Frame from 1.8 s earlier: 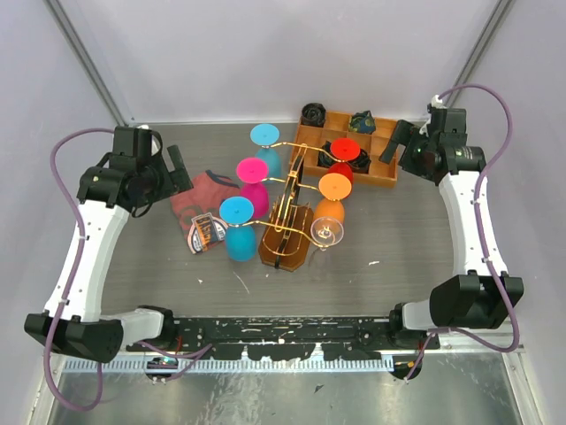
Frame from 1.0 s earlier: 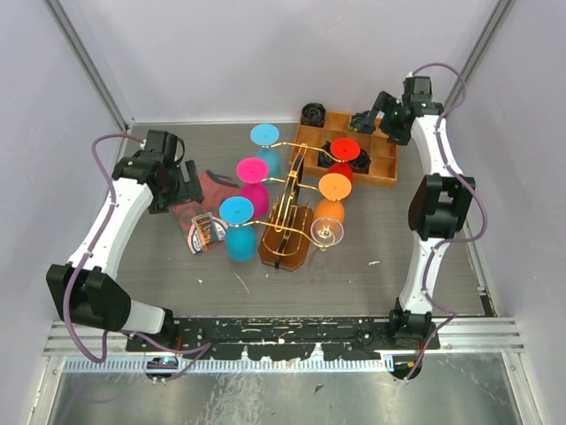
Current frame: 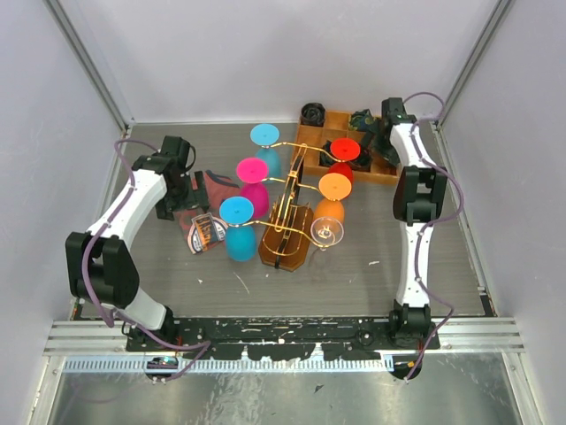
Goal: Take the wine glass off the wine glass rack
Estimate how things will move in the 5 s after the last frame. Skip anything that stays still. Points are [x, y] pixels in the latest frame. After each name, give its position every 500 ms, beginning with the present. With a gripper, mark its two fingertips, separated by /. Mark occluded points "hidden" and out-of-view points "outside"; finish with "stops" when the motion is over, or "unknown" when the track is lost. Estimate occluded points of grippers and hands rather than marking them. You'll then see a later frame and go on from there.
wooden compartment tray: [348, 147] [391, 156] [402, 160] stops
red printed shirt: [207, 211] [207, 211] [209, 212] [181, 220] [152, 228] [142, 223] [134, 215] [131, 208] stops
robot's left gripper: [174, 218]/[204, 211] [177, 223]/[206, 216] [191, 225]/[218, 216] [162, 233]/[184, 216] [150, 227]/[173, 208] [138, 254]/[160, 237] [140, 232]/[159, 216] [156, 201]/[179, 186] [154, 201]/[181, 182] [159, 219]/[186, 200] [160, 221]/[187, 202]
robot's right gripper: [366, 153]/[388, 167] [413, 164]/[433, 181] [405, 123]/[430, 142] [401, 111]/[430, 129] [398, 119]/[428, 137] [386, 133]/[415, 149] [379, 133]/[407, 149] [356, 135]/[383, 146] [348, 141]/[367, 153] [348, 149]/[352, 152] [348, 144]/[348, 144]

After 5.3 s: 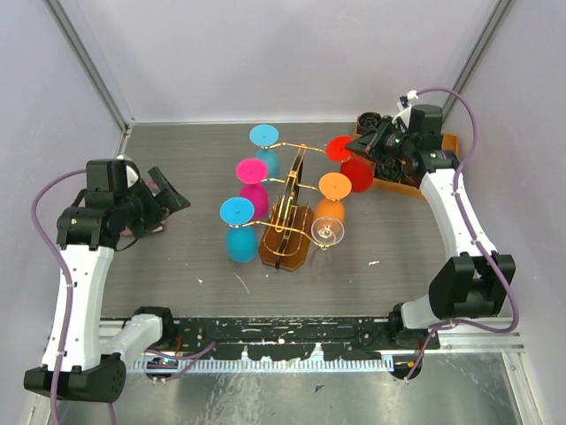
red wine glass: [351, 166] [352, 171] [349, 173] [321, 154] [305, 142] [316, 131] [334, 131] [333, 137] [327, 131] [331, 125] [381, 127]
orange wine glass: [331, 204] [331, 212] [331, 212] [320, 194] [315, 177] [321, 164] [329, 157] [327, 163] [324, 168] [329, 167] [325, 164]
gold wire rack with wooden base: [289, 210] [289, 214] [287, 215] [281, 209] [282, 201] [287, 187] [290, 174] [288, 175] stops
blue wine glass: [239, 230] [236, 230] [234, 230] [240, 239] [257, 240] [262, 218] [254, 195] [247, 190] [243, 190] stops
pink wine glass: [253, 189] [254, 190] [253, 190] [241, 196] [242, 200] [249, 180] [255, 157] stops
blue wine glass: [266, 153] [272, 155] [271, 155] [242, 160] [228, 165] [237, 149] [256, 127] [264, 123] stops
clear wine glass: [324, 249] [318, 256] [317, 256] [327, 236] [336, 215] [340, 200] [334, 197] [327, 203] stops
robot's right gripper: [347, 147]/[348, 147] [350, 153]/[351, 153] [347, 154]/[347, 154] [320, 135]/[320, 136] [304, 122]/[304, 122] [319, 109]/[319, 109] [343, 114]/[343, 114] [333, 118]/[333, 118] [317, 114]/[317, 114] [329, 105]/[329, 106] [384, 100]/[384, 100]

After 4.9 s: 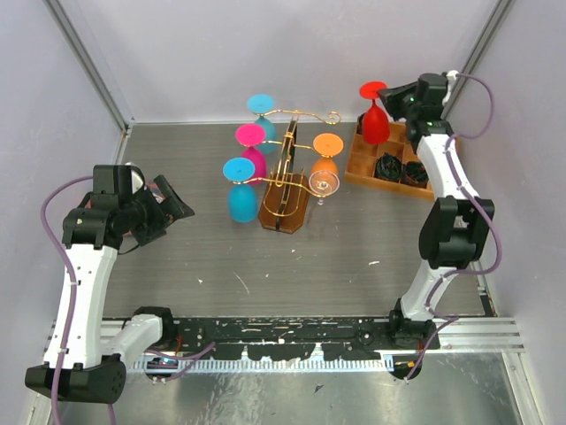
red wine glass: [375, 116] [410, 180] [449, 240] [463, 243] [457, 227] [454, 216] [443, 210] [438, 209] stops
robot's right gripper: [379, 93]/[379, 94] [402, 150]/[403, 150] [422, 224]/[423, 224] [431, 233]/[431, 233] [429, 223]/[429, 223] [420, 227]/[426, 225] [388, 216]/[403, 217] [371, 148]/[399, 159] [351, 144]/[366, 155] [344, 143]/[356, 153] [344, 139]/[355, 148]

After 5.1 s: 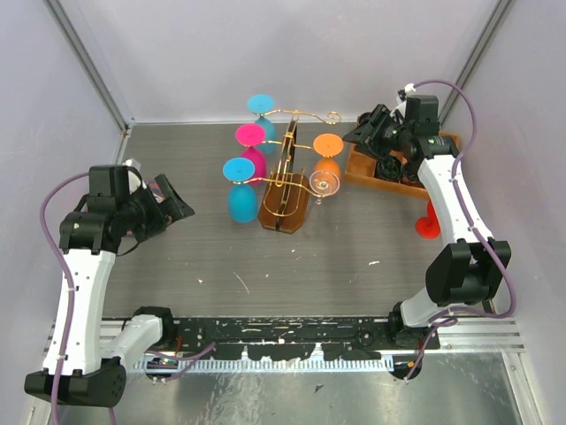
orange wine glass: [326, 165] [325, 164] [340, 160] [341, 164] [327, 163] [346, 153] [385, 181] [407, 201] [403, 202] [398, 204] [405, 196]
robot's right gripper: [344, 139]/[354, 148] [336, 142]/[339, 145] [338, 137]/[338, 137] [340, 141]/[341, 142] [328, 140]/[328, 140] [347, 128]/[347, 129] [383, 147]/[384, 147] [386, 177]/[386, 177] [380, 178]/[380, 178] [371, 189]/[372, 189] [379, 183]/[379, 183]

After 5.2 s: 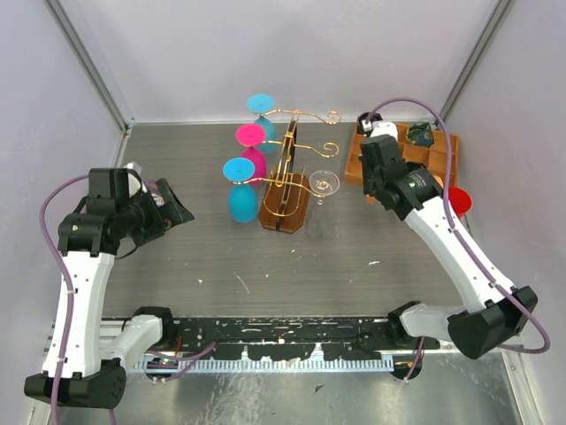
orange wine glass: [407, 194] [409, 223] [409, 247] [409, 250] [415, 256] [426, 265] [432, 264] [430, 253] [427, 240] [426, 236] [424, 232]
robot's right gripper: [375, 181]/[376, 181] [362, 216]/[363, 216] [381, 227]/[382, 228] [391, 225]/[392, 226] [401, 226]/[402, 227] [399, 240]/[399, 240] [405, 247]/[405, 247] [401, 244]/[402, 244] [395, 243]/[398, 243] [392, 245]/[399, 246] [392, 245]/[392, 245]

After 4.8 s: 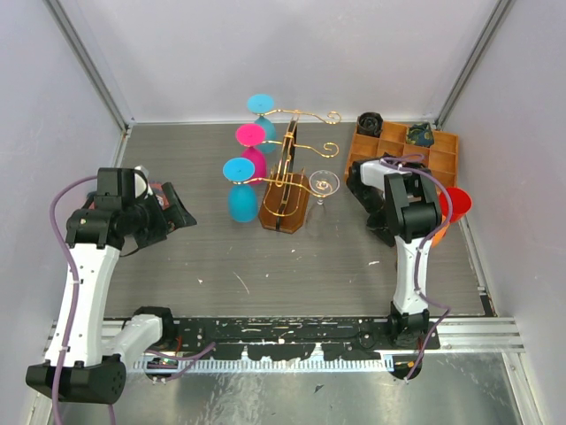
orange wine glass: [425, 237] [422, 226] [423, 217] [416, 217] [409, 218] [408, 209] [399, 186] [402, 189] [406, 190] stops
robot's right gripper: [392, 245]/[393, 245] [386, 242]/[386, 242] [369, 216]/[374, 218] [383, 186]/[403, 195] [398, 210]/[409, 213] [415, 199]/[415, 200] [417, 191]/[418, 192] [419, 193]/[420, 193] [425, 190]/[430, 195] [423, 161]/[440, 175] [346, 157]/[359, 165]

